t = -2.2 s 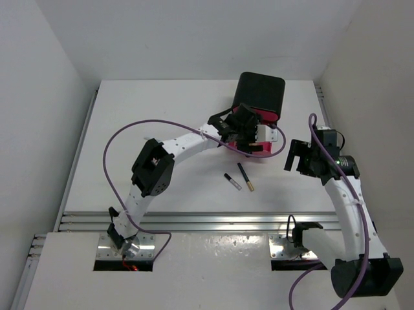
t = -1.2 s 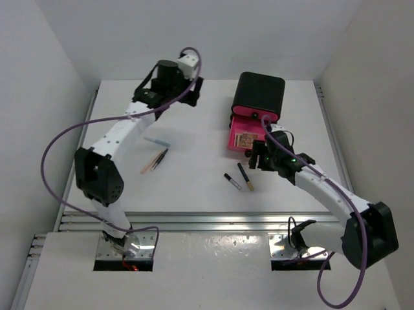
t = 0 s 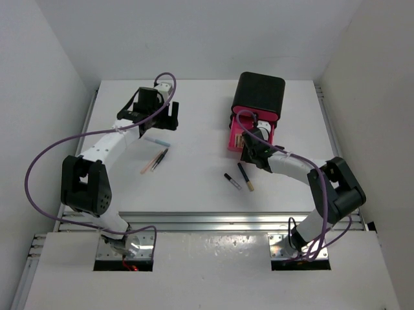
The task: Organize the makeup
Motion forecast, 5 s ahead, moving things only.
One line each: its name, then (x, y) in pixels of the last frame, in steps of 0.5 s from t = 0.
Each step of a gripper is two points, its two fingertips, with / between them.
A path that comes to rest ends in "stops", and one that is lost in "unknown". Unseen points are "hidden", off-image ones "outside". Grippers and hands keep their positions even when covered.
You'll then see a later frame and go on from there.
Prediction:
pink drawer with black knob: (250, 136) (252, 132) (255, 123) stops
pink drawer with black knob: hidden hidden (254, 129) (254, 128) (254, 127) (254, 127) (254, 127) (253, 127) (252, 134) (251, 138) (251, 138)
robot's left gripper: (160, 120)/(177, 124) (160, 122)/(177, 126) (160, 122)/(177, 126) (160, 122)/(177, 126) (160, 122)/(177, 126) (160, 122)/(177, 126) (160, 124)/(177, 128) (160, 125)/(176, 129) (160, 125)/(176, 129) (157, 129)/(174, 136) (141, 124)/(154, 137)
robot's right gripper: (245, 155)/(252, 156) (247, 144)/(253, 145) (250, 133)/(257, 134) (250, 124)/(257, 125) (245, 134)/(257, 136) (247, 130)/(257, 132) (251, 129)/(256, 130) (252, 130)/(255, 131) (249, 142)/(253, 143) (247, 152)/(254, 153) (235, 153)/(253, 149)

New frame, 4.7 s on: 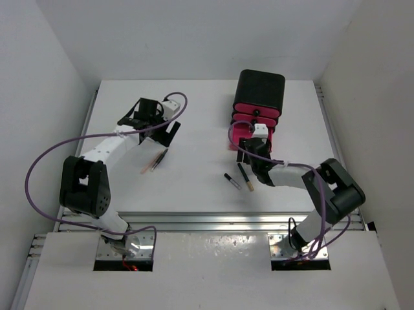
light blue makeup stick: (157, 141) (157, 141) (157, 141) (158, 140) (162, 131) (171, 123) hidden hidden hidden hidden hidden
robot's left gripper: (154, 129)/(170, 140) (146, 123)/(153, 138) (153, 132)/(156, 147) (154, 139)/(155, 146) (153, 137)/(153, 138) (191, 122)/(191, 124) (246, 128)/(246, 130) (250, 127)/(250, 136) (233, 107)/(236, 118) (181, 113)/(187, 123) (166, 127)/(172, 136)
robot's right gripper: (241, 151)/(256, 151) (235, 158)/(252, 151) (238, 168)/(255, 160) (239, 169)/(256, 161) (241, 168)/(258, 160) (254, 165)/(275, 161) (266, 178)/(287, 176) (262, 187)/(282, 182) (250, 178)/(261, 173) (240, 174)/(247, 170) (245, 173)/(246, 173)

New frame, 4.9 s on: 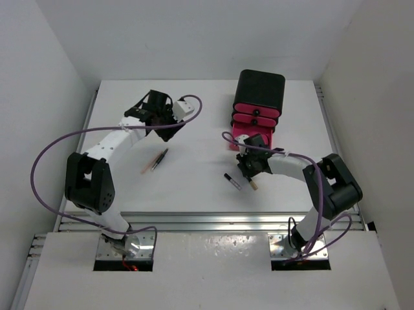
black and gold makeup pen: (247, 177) (249, 154) hidden (250, 143) hidden hidden hidden (250, 145) (250, 145) (250, 145) hidden
peach makeup pencil: (151, 162) (151, 162) (151, 162) (151, 162) (151, 162) (152, 160) (152, 158) hidden hidden (250, 142) (250, 142)
black eyeliner with silver tip: (160, 160) (160, 160) (160, 160) (160, 160) (161, 160) (169, 160) (179, 160) (190, 159) (200, 159) (211, 159) (223, 158)
robot's left gripper: (167, 128)/(173, 136) (162, 129)/(168, 138) (153, 140)/(160, 148) (145, 148)/(152, 155) (147, 158)/(152, 165) (149, 161)/(153, 165) (153, 149)/(154, 149) (229, 119)/(229, 120) (253, 129)/(253, 132) (250, 117)/(252, 132) (180, 101)/(192, 111)
robot's right gripper: (245, 174)/(246, 173) (245, 157)/(246, 157) (248, 133)/(248, 132) (247, 138)/(250, 125) (254, 142)/(259, 130) (258, 151)/(264, 139) (250, 153)/(259, 143) (284, 145)/(298, 143) (292, 153)/(308, 154) (270, 163)/(285, 157) (235, 186)/(242, 176)

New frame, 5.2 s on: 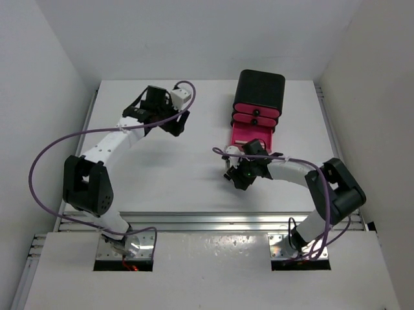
black eyeliner with silver tip: (228, 158) hidden (231, 158) (231, 158) (231, 158) (231, 157) (231, 156) hidden hidden (249, 135) (249, 135)
clear tube with black cap: (233, 181) (232, 181) hidden hidden hidden hidden hidden hidden hidden (249, 139) (249, 139)
robot's left gripper: (171, 120)/(183, 129) (160, 122)/(172, 129) (162, 125)/(173, 132) (157, 127)/(169, 134) (157, 127)/(169, 134) (157, 129)/(169, 136) (157, 129)/(169, 136) (157, 134)/(169, 141) (155, 143)/(167, 149) stops
robot's right gripper: (236, 186)/(241, 178) (236, 184)/(237, 183) (244, 129)/(245, 128) (248, 137)/(253, 128) (234, 142)/(241, 137) (232, 160)/(241, 156) (233, 160)/(234, 160) (237, 133)/(238, 131) (252, 137)/(255, 126) (255, 131)/(263, 127) (248, 157)/(259, 156)

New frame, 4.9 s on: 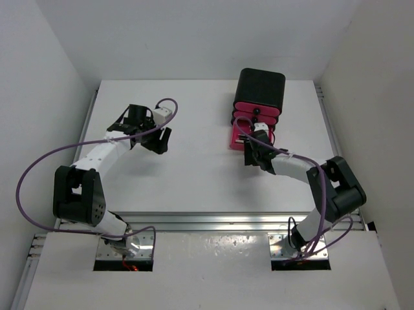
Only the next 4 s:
pink drawer with black knob: (251, 138) (252, 137) (252, 134) (254, 129) (255, 126) stops
robot's left gripper: (156, 143)/(168, 150) (157, 143)/(168, 150) (157, 143)/(168, 150) (155, 146)/(166, 153) (155, 146)/(166, 153) (155, 146)/(166, 153) (157, 147)/(167, 153) (166, 152)/(177, 156) (172, 155)/(182, 159)
robot's right gripper: (248, 159)/(260, 158) (248, 152)/(255, 152) (249, 146)/(255, 147) (251, 136)/(257, 136) (252, 129)/(258, 129) (249, 129)/(264, 129) (267, 142)/(289, 145) (304, 176)/(324, 191) (303, 178)/(322, 193)

